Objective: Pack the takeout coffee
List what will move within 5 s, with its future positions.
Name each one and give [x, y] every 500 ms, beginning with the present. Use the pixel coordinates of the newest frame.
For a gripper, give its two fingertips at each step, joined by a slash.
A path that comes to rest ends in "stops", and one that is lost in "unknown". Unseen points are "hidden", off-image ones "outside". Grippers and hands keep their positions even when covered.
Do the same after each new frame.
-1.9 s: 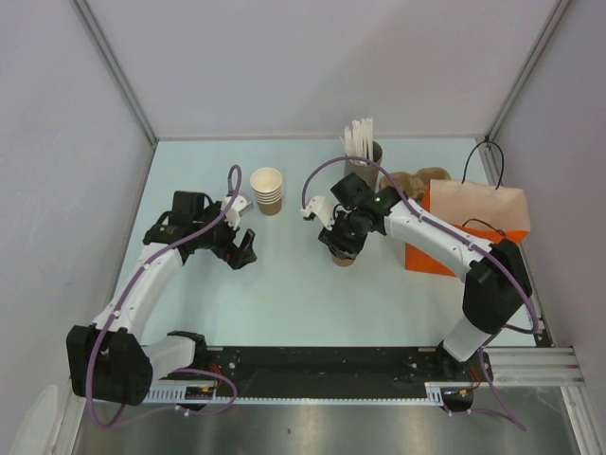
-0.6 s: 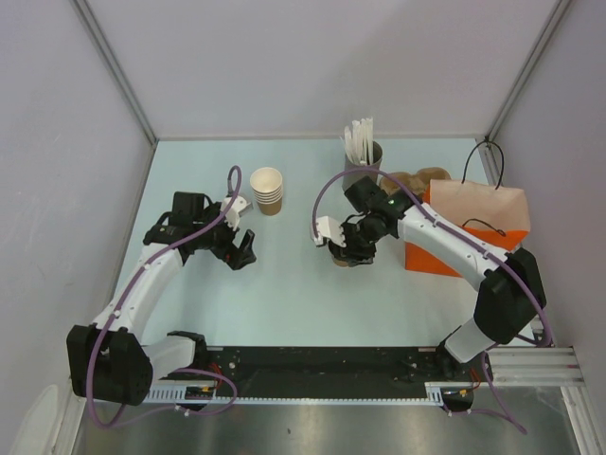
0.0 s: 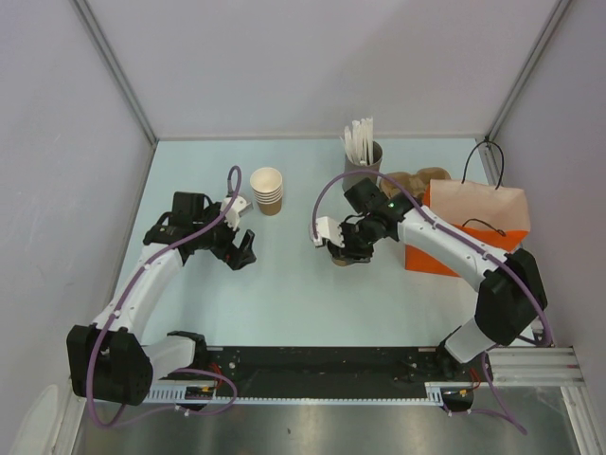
brown coffee cup with black lid: [343, 251] [343, 251] [343, 251] [342, 249] [341, 248] [341, 239] [355, 203] [407, 149] [497, 124] [554, 127] [565, 134]
robot's left gripper: [235, 239]/[255, 258] [235, 239]/[255, 258] [235, 239]/[255, 258] [235, 239]/[255, 258] [235, 239]/[255, 259] [236, 239]/[255, 259] [236, 239]/[256, 259] [259, 202]/[277, 229] [348, 191]/[352, 229] [413, 180]/[412, 221] [433, 208]/[421, 245]
robot's right gripper: [346, 263]/[344, 251] [345, 256]/[344, 245] [344, 256]/[343, 245] [343, 253]/[343, 247] [342, 250]/[342, 249] [341, 251]/[341, 250] [348, 214]/[348, 213] [391, 170]/[392, 169] [490, 131]/[492, 131] [535, 135]/[537, 135] [543, 143]/[545, 143]

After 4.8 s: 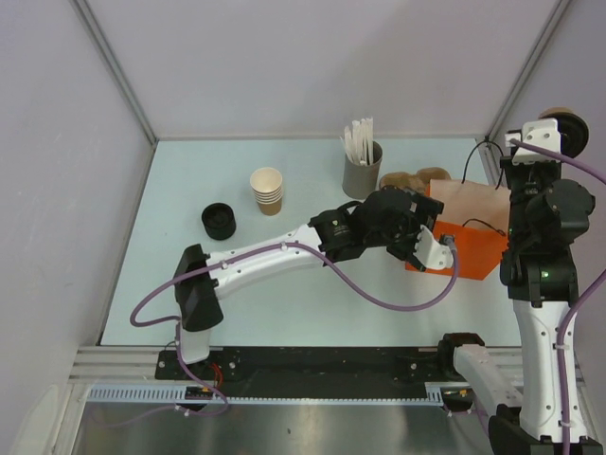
brown coffee cup with black lid: [562, 132] [570, 138] [575, 142] [570, 142] [564, 143] [553, 144] [540, 147] [527, 146] [513, 150] [502, 152] [477, 158]
orange paper bag: [464, 227] [464, 227] [464, 227] [464, 227] [463, 227] [441, 224] [399, 223] [314, 195] [317, 204] [316, 217] [317, 229]
robot's left gripper: [432, 201]/[422, 238] [455, 200]/[443, 242] [475, 208]/[466, 249] [480, 217]/[479, 226] [473, 216]/[473, 216] [443, 200]/[443, 200] [396, 186]/[396, 186] [347, 152]/[347, 152] [327, 164]/[327, 164] [320, 166]/[321, 167] [321, 180]/[333, 200]
robot's right gripper: [537, 140]/[539, 139] [544, 145]/[546, 145] [549, 148]/[551, 148] [545, 147]/[547, 147] [541, 148]/[543, 148] [535, 149]/[537, 149] [526, 151]/[528, 151] [517, 151]/[518, 151] [505, 155]/[507, 155] [497, 156]/[498, 156] [475, 162]/[477, 161]

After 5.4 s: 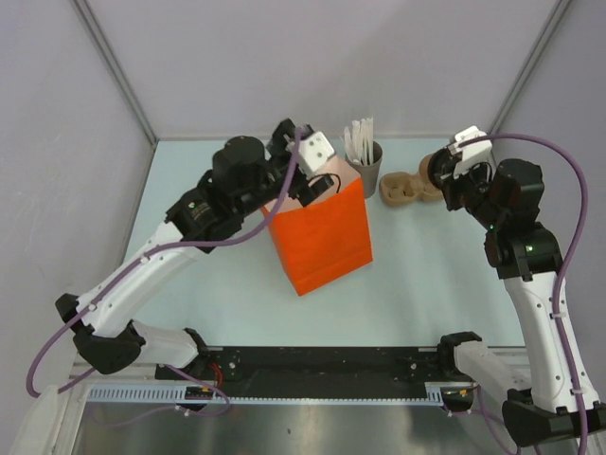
brown coffee cup with black lid: [438, 169] [426, 172] [426, 172] [429, 172] [423, 170] [407, 161] [392, 151] [359, 164] [335, 185] [336, 199] [341, 201]
orange paper bag: [318, 224] [301, 221] [312, 213] [328, 206] [329, 208] [330, 211] [332, 215] stops
robot's left gripper: [306, 139]/[330, 172] [286, 125]/[308, 150] [299, 112]/[318, 131] [306, 152]/[328, 175] [316, 136]/[342, 167] [310, 121]/[339, 154] [277, 129]/[306, 154] [287, 125]/[313, 150] [299, 121]/[323, 145] [308, 128]/[320, 141] [314, 137]/[316, 140]
robot's right gripper: [438, 174]/[439, 173] [419, 177]/[420, 176] [426, 176]/[427, 175] [427, 176]/[428, 175] [422, 177]/[424, 176] [418, 177]/[419, 176] [407, 154]/[408, 153] [356, 165]/[357, 164] [337, 178]/[337, 178] [332, 197]/[333, 197] [338, 199]/[339, 198]

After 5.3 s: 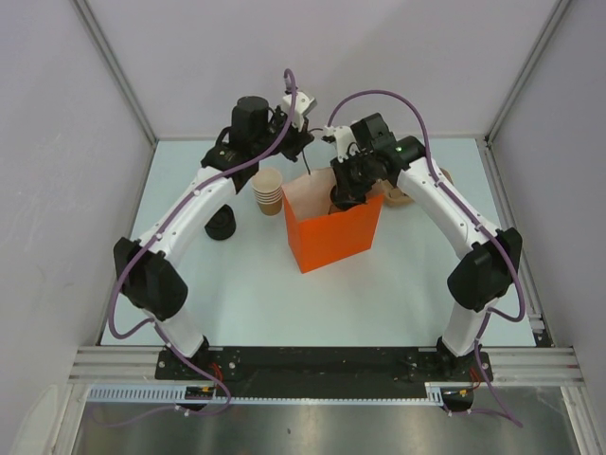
brown coffee cup with black lid: [344, 202] [345, 205] [345, 211] [345, 214] [345, 216] [345, 218] [345, 218] [345, 218] hidden hidden [345, 218]
robot's right gripper: [339, 199]/[340, 198] [339, 204]/[340, 204] [341, 213]/[342, 212] [345, 216]/[346, 216] [346, 218]/[346, 218] [343, 217]/[344, 217] [342, 217]/[343, 216] [340, 221]/[349, 214] [336, 220]/[351, 207] [332, 206]/[348, 192] [340, 174]/[356, 158]

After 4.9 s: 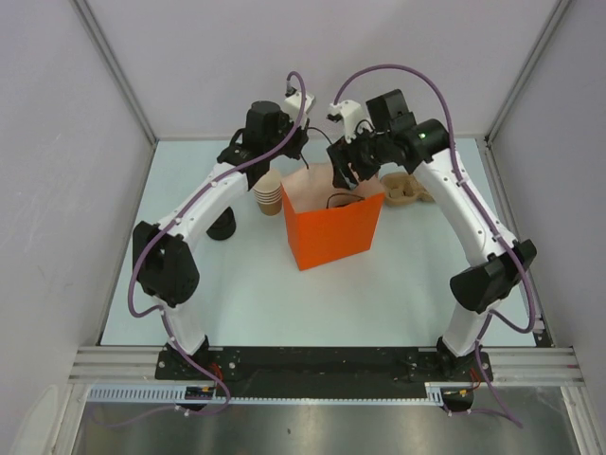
robot's left gripper: [304, 136]/[307, 138] [290, 125]/[315, 141] [266, 116]/[296, 137] [231, 133]/[258, 158] [223, 150]/[248, 174] [229, 154]/[252, 177] [231, 155]/[254, 178] stops
robot's right gripper: [335, 184]/[352, 169] [369, 139]/[388, 127] [398, 112]/[417, 105] [394, 114]/[409, 111] [380, 118]/[389, 117] [372, 115]/[377, 115] [373, 113]/[377, 112] [368, 119]/[371, 117] [361, 127]/[364, 125] [364, 127]/[367, 126] [366, 128]/[368, 128]

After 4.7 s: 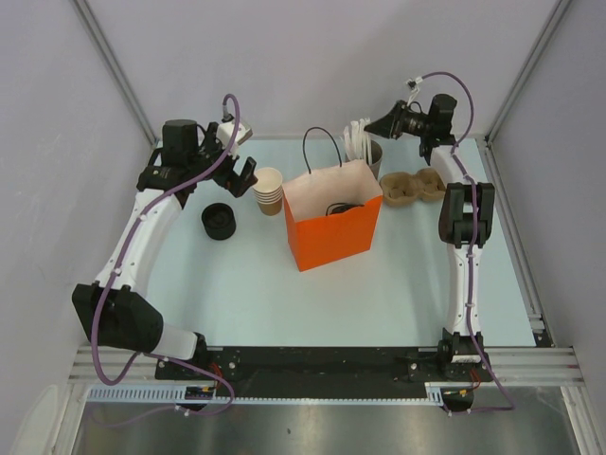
white wrapped straw: [367, 153] [369, 152] [371, 151] [373, 146] [378, 143] [383, 138] [381, 132] [368, 137] [344, 158] [319, 183] [308, 202]
robot's left gripper: [234, 156]/[256, 179] [234, 156]/[257, 179] [236, 157]/[258, 180] [238, 158]/[260, 180] [235, 157]/[259, 180] [232, 166]/[256, 188] [233, 174]/[256, 197] [225, 174]/[251, 195] stops
robot's right gripper: [365, 128]/[366, 127] [373, 131]/[374, 131] [375, 128]/[376, 128] [378, 123]/[378, 123] [387, 111]/[387, 111] [402, 104]/[402, 104] [387, 96]/[387, 96] [371, 101]/[371, 101] [333, 135]/[333, 135] [307, 159]/[307, 159] [297, 174]/[297, 174]

